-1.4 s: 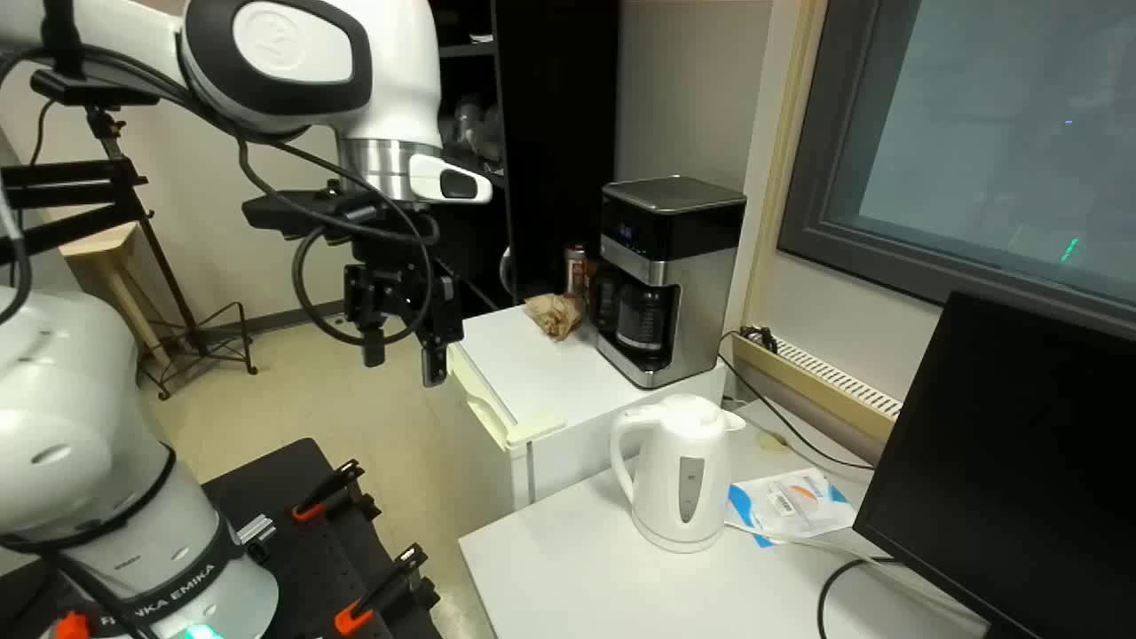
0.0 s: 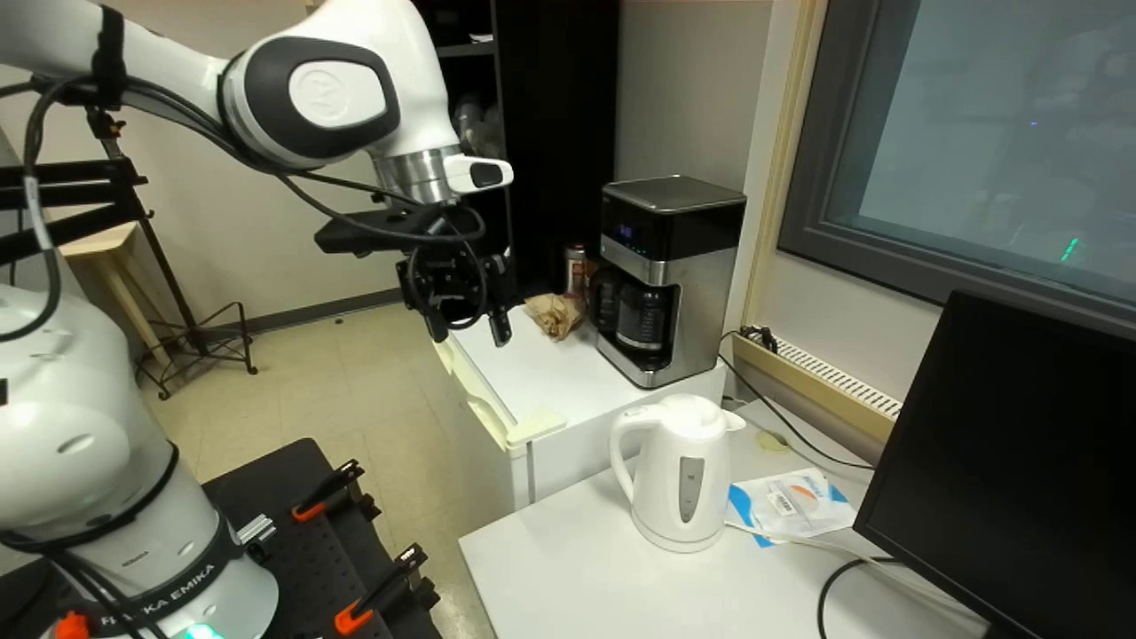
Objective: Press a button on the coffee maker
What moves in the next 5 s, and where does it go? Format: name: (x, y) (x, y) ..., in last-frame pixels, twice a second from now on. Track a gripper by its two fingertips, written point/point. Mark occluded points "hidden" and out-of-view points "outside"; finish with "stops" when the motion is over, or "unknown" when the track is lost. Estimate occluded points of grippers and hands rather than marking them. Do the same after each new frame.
gripper: (505, 343)/(448, 341) (544, 321)/(491, 329) (564, 315)/(540, 324) (586, 296)/(585, 297) (610, 277)/(609, 278) (623, 273)/(622, 273) (629, 264)/(628, 264) (632, 261)/(632, 261) (632, 262)/(632, 262) (629, 262)/(629, 263) (611, 260)/(611, 261)

